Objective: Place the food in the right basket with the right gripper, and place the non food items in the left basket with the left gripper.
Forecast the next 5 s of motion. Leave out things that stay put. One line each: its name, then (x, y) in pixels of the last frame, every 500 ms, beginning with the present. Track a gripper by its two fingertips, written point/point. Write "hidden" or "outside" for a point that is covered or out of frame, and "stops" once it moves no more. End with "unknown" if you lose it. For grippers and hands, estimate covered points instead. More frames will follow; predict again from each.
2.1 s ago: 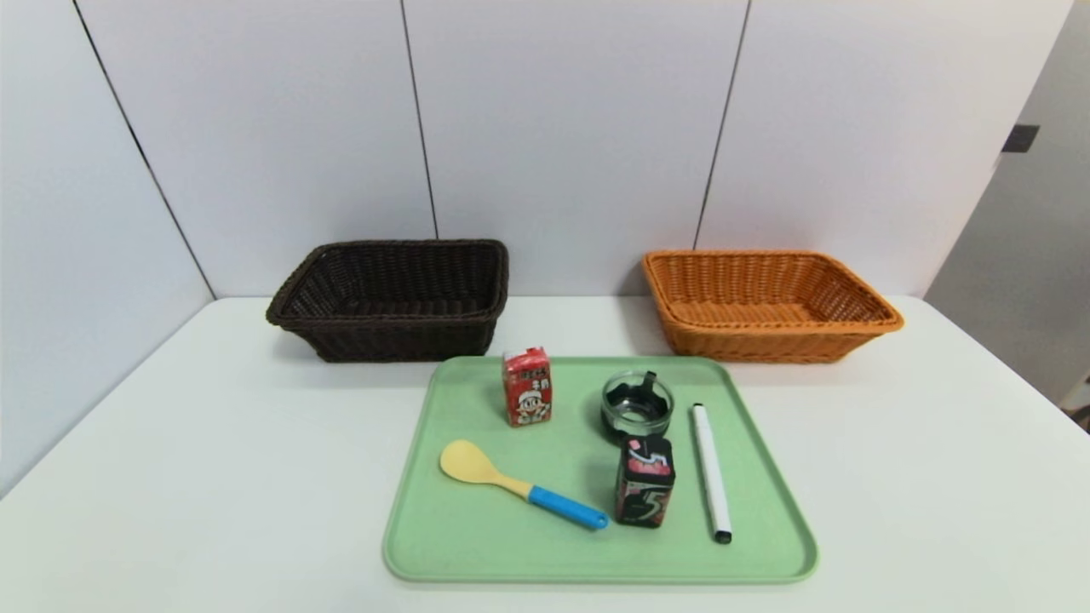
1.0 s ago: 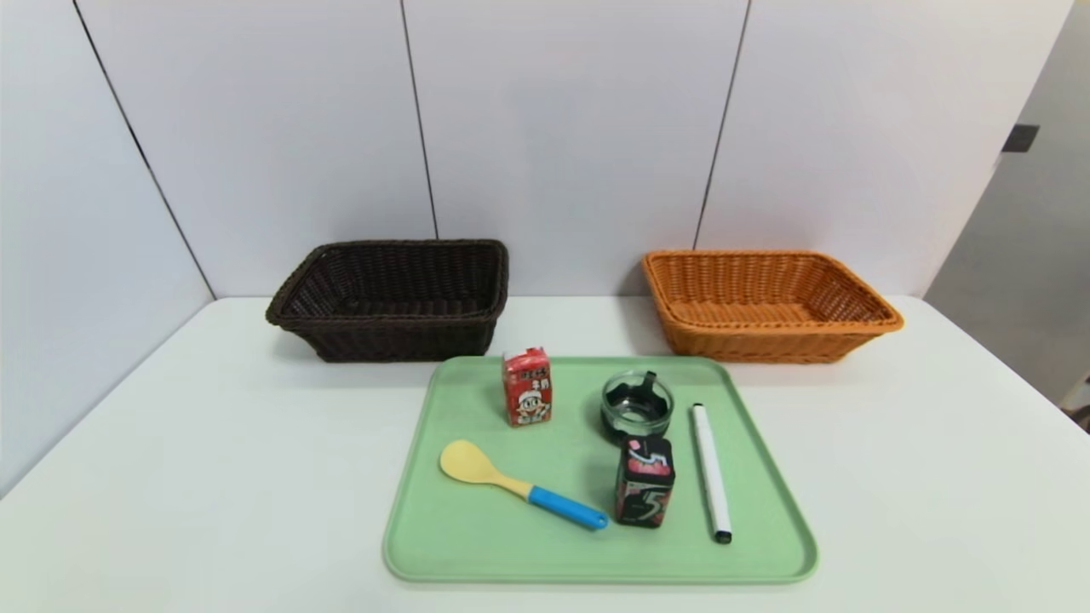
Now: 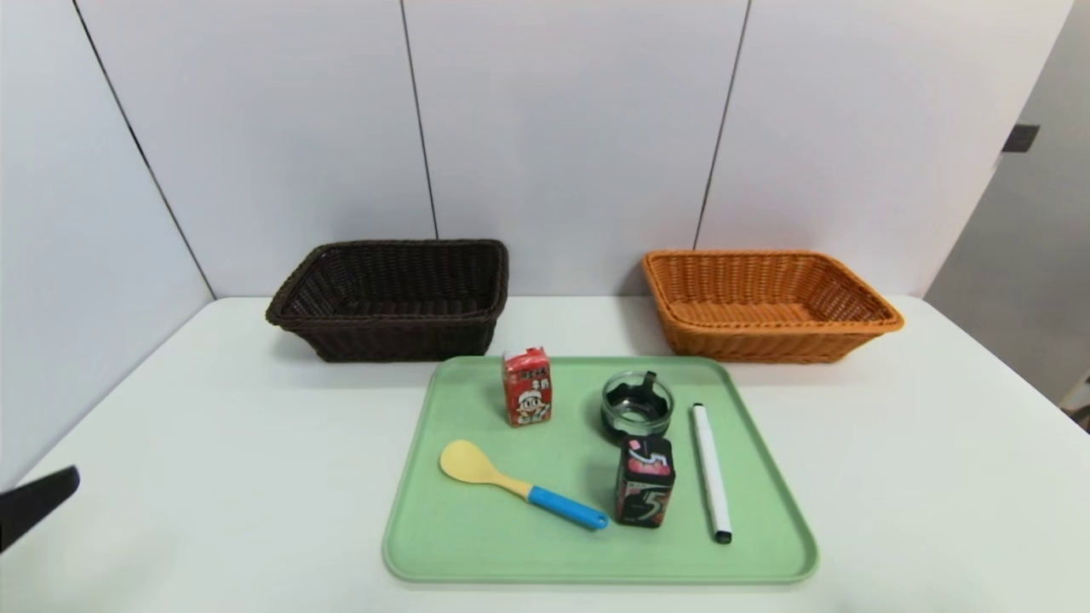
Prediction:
robot's left gripper: outside/(75, 459) (176, 315)/(269, 324) (335, 331)/(415, 353) (393, 355)/(473, 374) (406, 356)/(486, 377) (407, 351)/(488, 371) (423, 364)/(497, 407) (449, 400)/(491, 488) (496, 396)/(516, 491) (520, 423)/(518, 522) (546, 437)/(545, 531)
robot's right gripper: outside (976, 324)/(1074, 313) (819, 363)/(891, 326) (785, 381)/(853, 340) (773, 380)/(841, 337) (768, 382)/(836, 340) (765, 384)/(833, 342) (762, 388)/(830, 346) (761, 397)/(828, 356) (762, 402)/(830, 362) (761, 406)/(829, 366)

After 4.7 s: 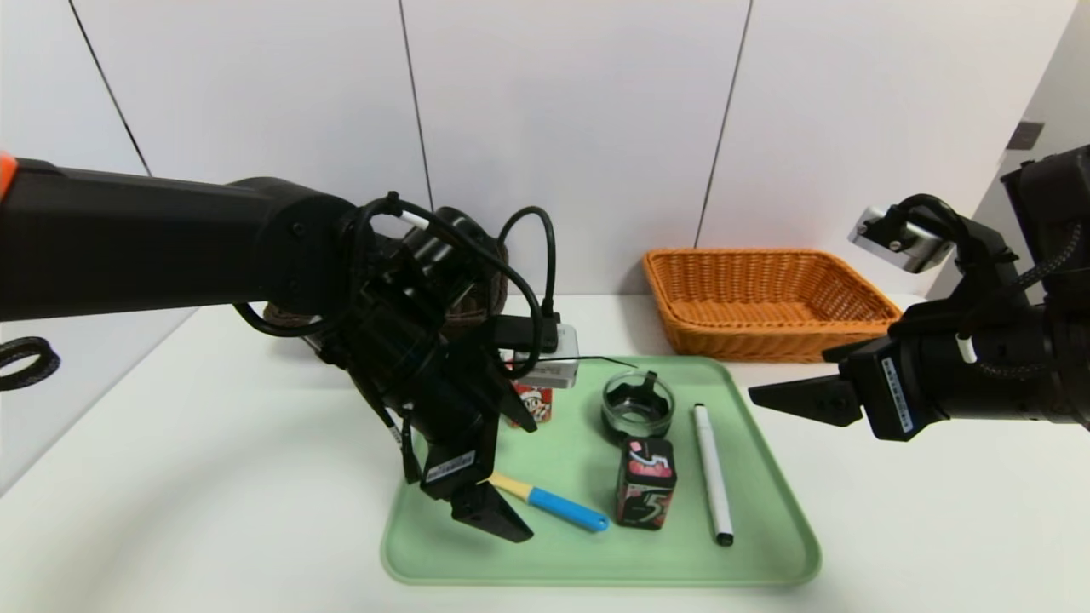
yellow spoon with blue handle: (521, 487) (521, 487) (521, 487) (521, 487) (521, 487) (521, 487) (519, 488) (512, 474) (480, 429) (432, 337) (387, 241)
robot's left gripper: (530, 428)/(529, 525) (548, 444)/(548, 538) (551, 450)/(546, 544) (550, 450)/(546, 541) (539, 454)/(535, 543) (536, 462)/(533, 532) (534, 489)/(534, 495) (529, 474)/(529, 481) (492, 442)/(492, 450) (440, 311)/(441, 317) (401, 230)/(402, 235)
robot's right gripper: (762, 406)/(830, 366) (762, 408)/(829, 368) (763, 409)/(831, 369) (764, 412)/(832, 371) (766, 419)/(833, 377) (764, 415)/(831, 374) (764, 415)/(831, 374) (765, 414)/(832, 373) (767, 413)/(835, 372) (773, 411)/(841, 369) (784, 411)/(852, 368)

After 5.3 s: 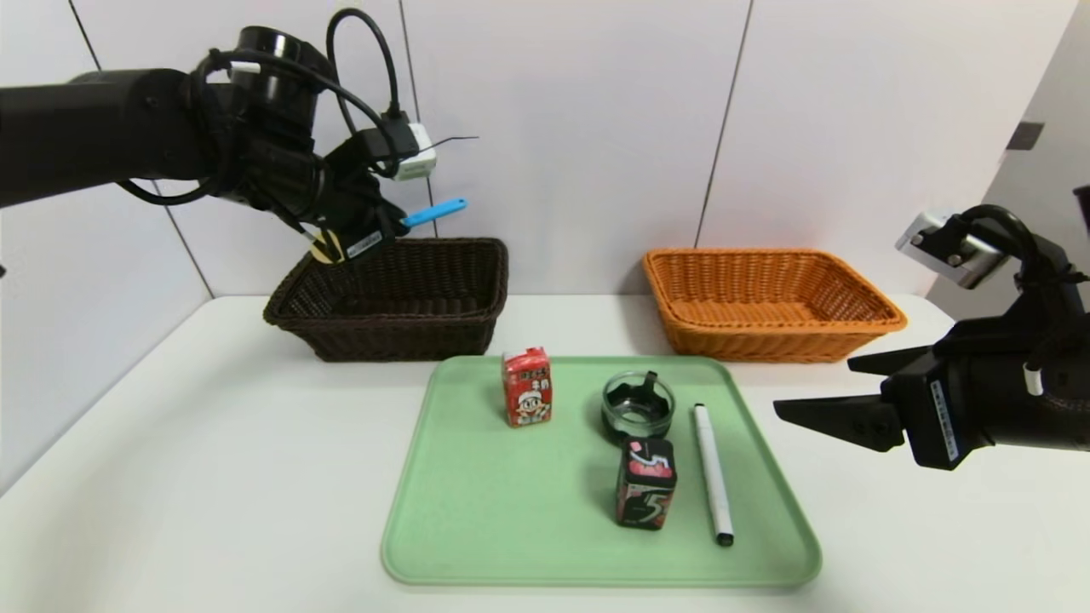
yellow spoon with blue handle: (387, 230) (393, 257) (392, 257) (403, 276) (414, 295) (422, 310) stops
robot's left gripper: (403, 222)/(405, 227) (410, 249)/(412, 253) (407, 249)/(410, 255) (406, 244)/(422, 282) (378, 206)/(422, 246) (337, 263)/(405, 294) (262, 359)/(337, 404) (242, 369)/(320, 419) (240, 376)/(317, 427) (243, 381)/(319, 433) (242, 384)/(319, 436)
robot's right gripper: (788, 419)/(856, 375) (788, 427)/(855, 382) (788, 427)/(855, 382) (788, 428)/(855, 382) (784, 410)/(852, 366) (740, 348)/(809, 310) (608, 337)/(681, 302) (530, 346)/(607, 311) (497, 375)/(576, 343) (487, 394)/(565, 362) (487, 404)/(560, 373)

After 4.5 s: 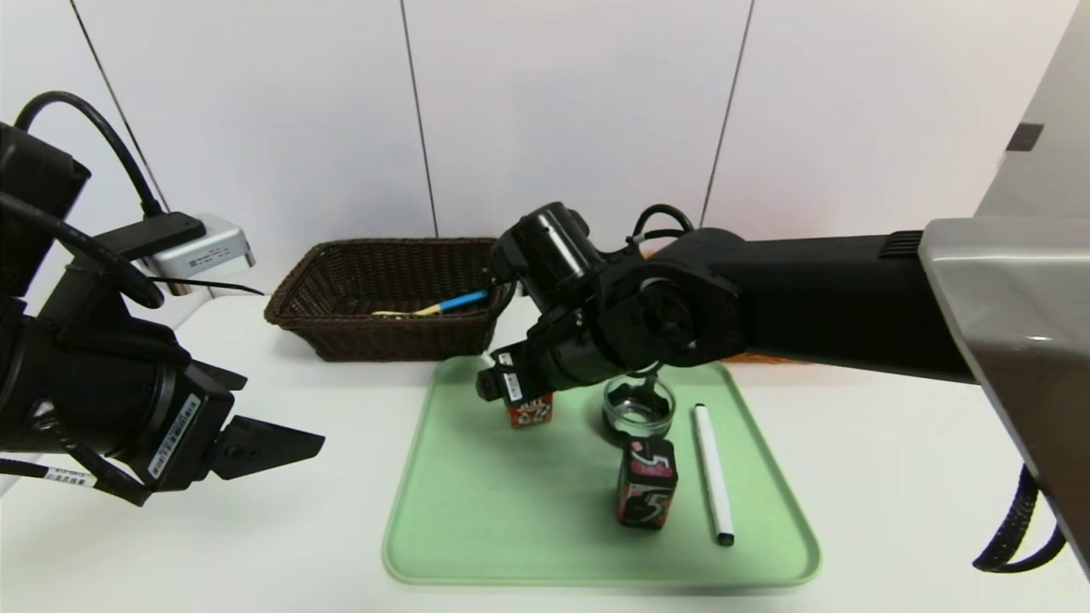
red milk carton: (528, 387) (525, 390) (525, 396) (529, 407) (530, 409) (530, 409) (530, 409) (530, 409) (530, 409) (529, 409) (536, 396)
robot's right gripper: (487, 395)/(564, 363) (490, 403)/(558, 374) (516, 395)/(531, 388) (526, 376)/(532, 374) (544, 368)/(546, 367) (543, 372)/(545, 371) (515, 378)/(547, 365) (493, 393)/(551, 366) (491, 420)/(556, 386) (508, 421)/(542, 402) (523, 414)/(537, 406)

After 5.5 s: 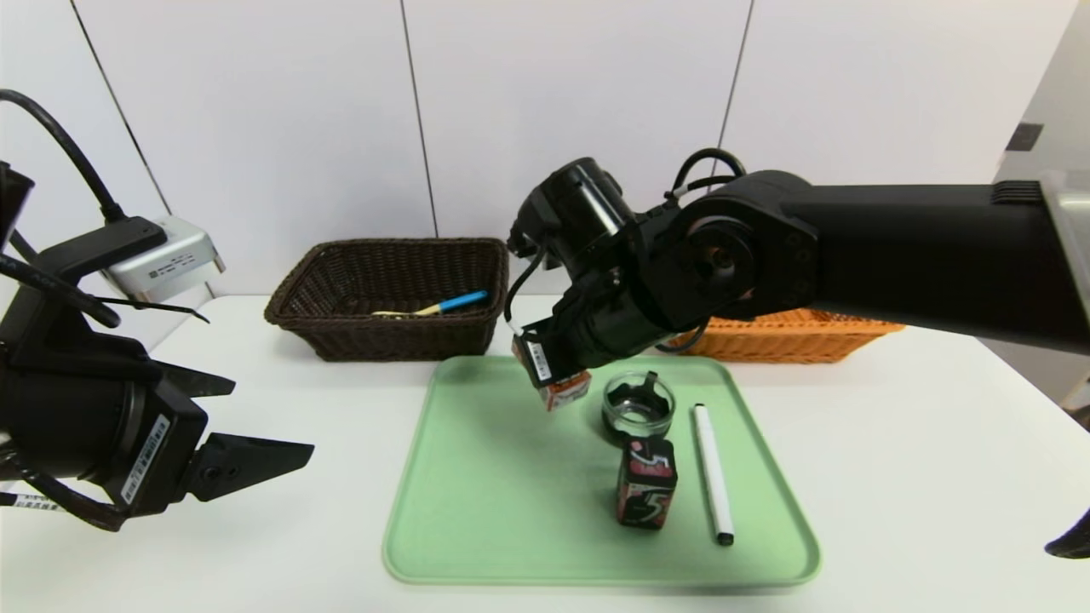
red milk carton: (552, 370) (580, 327) (621, 282) (692, 241) (738, 232) (754, 241) (750, 262) (739, 292) (733, 307) stops
robot's right gripper: (544, 367)/(556, 361) (572, 327)/(584, 323) (617, 279)/(630, 277) (697, 230)/(708, 229) (740, 226)/(751, 222) (764, 243)/(771, 235) (756, 267)/(761, 259) (747, 285)/(752, 277) (738, 289)/(762, 258) (735, 257)/(784, 219) (735, 234)/(813, 215)

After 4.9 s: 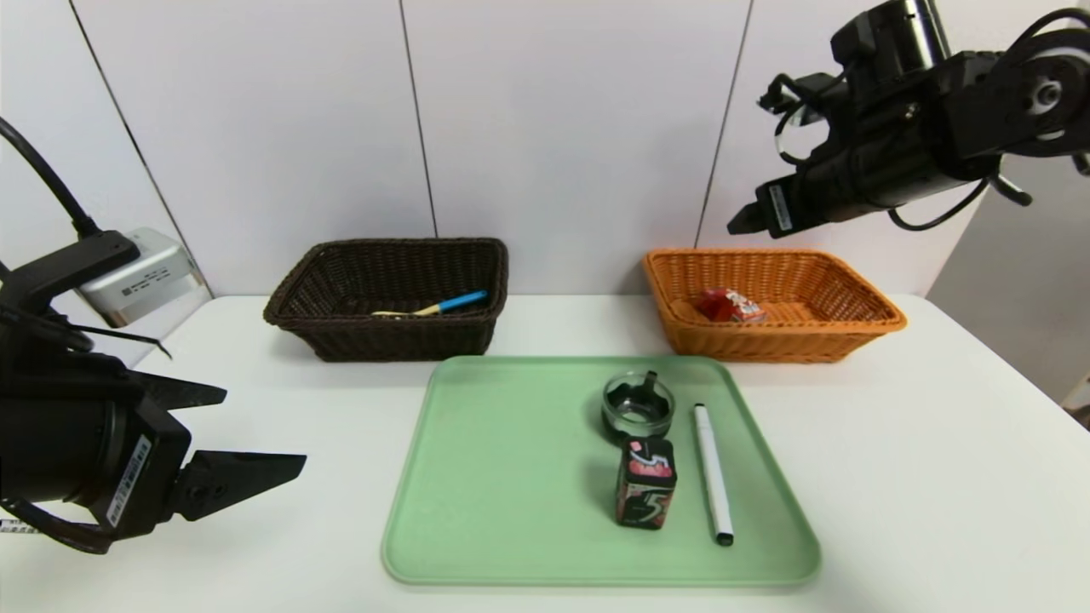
black gum box: (645, 482) (645, 482) (645, 482) (645, 482) (645, 482) (645, 482) (645, 482) (649, 474) (671, 430) (719, 368) (770, 304)
robot's right gripper: (739, 235)/(809, 209) (725, 280)/(822, 268) (669, 374)/(781, 354) (624, 438)/(736, 420) (603, 468)/(717, 465) (598, 491)/(708, 488) (616, 500)/(681, 498) (627, 493)/(674, 491) (648, 451)/(699, 449) (716, 328)/(768, 328) (778, 250)/(822, 250)

